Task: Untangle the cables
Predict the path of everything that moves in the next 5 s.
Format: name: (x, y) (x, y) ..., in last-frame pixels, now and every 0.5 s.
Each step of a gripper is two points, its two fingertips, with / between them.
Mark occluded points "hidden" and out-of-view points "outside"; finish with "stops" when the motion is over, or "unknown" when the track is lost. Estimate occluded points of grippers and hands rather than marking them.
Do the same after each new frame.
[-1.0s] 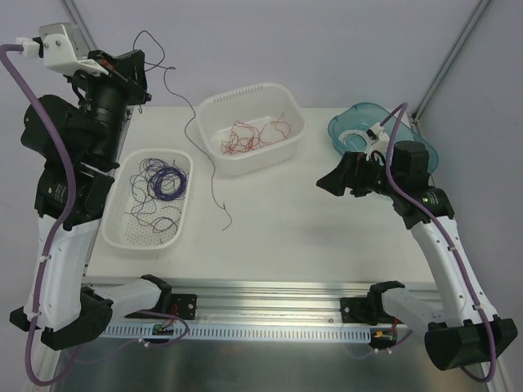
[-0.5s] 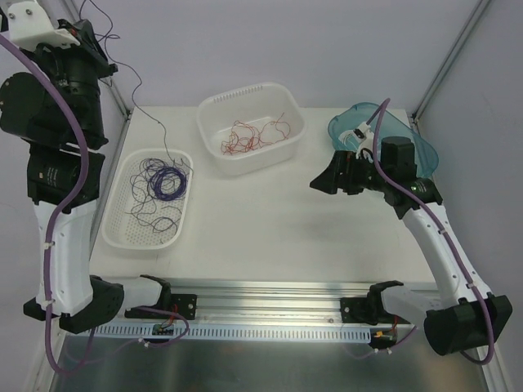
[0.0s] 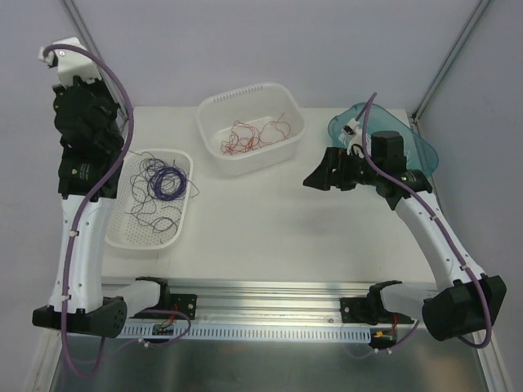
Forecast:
thin dark purple cable: (154, 167) (151, 193) (150, 198) (150, 198) (150, 198) (142, 209) stops
robot's left gripper: (84, 78)/(85, 78) (127, 191)/(150, 185) (176, 198)/(197, 186) (195, 196)/(203, 188) (200, 186)/(200, 186) (156, 190)/(157, 189) (149, 219)/(167, 196) (153, 201)/(179, 187) (119, 228)/(151, 215) (100, 262)/(135, 250) (114, 268)/(147, 255)
robot's right gripper: (304, 182)/(322, 181) (301, 185)/(319, 183) (302, 188)/(320, 185) (304, 193)/(323, 188) (306, 196)/(325, 191) (307, 192)/(326, 187) (315, 187)/(340, 186) (366, 179)/(400, 187) (424, 216)/(465, 222) (417, 248)/(457, 250) (414, 255)/(454, 256)

